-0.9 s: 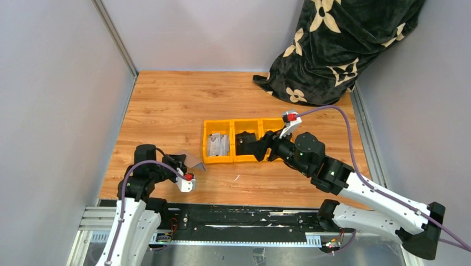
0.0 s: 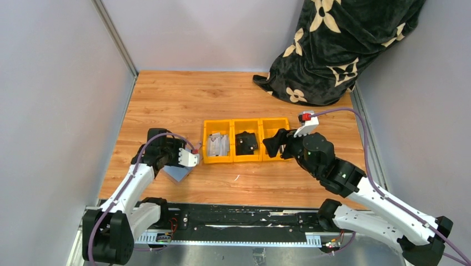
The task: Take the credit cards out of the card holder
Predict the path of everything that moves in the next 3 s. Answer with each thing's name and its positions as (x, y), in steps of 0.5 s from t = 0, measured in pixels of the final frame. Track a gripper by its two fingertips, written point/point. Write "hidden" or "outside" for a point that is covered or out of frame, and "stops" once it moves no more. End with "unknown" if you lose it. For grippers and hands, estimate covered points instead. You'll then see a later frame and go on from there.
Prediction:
robot's left gripper: (175, 139)/(175, 153) (158, 120)/(175, 133) (163, 134)/(182, 137) (164, 130)/(183, 132) (163, 122)/(183, 123) stops
robot's right gripper: (264, 139)/(282, 137) (301, 134)/(322, 138) (328, 140)/(346, 150) (326, 137)/(344, 145) (314, 137)/(333, 140) (315, 133)/(334, 136) (314, 133)/(334, 135)

